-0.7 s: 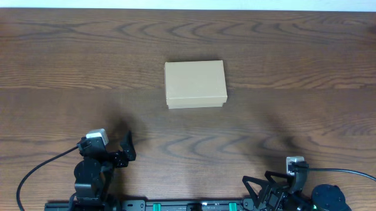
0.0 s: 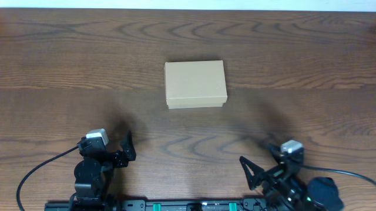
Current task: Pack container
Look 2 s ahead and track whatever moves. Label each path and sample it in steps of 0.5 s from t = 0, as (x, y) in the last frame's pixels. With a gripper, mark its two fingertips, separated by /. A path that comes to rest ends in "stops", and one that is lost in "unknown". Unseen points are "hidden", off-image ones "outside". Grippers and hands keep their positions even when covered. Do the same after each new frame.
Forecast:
robot's right gripper: (241, 158)/(267, 145) (234, 155)/(260, 143) stops

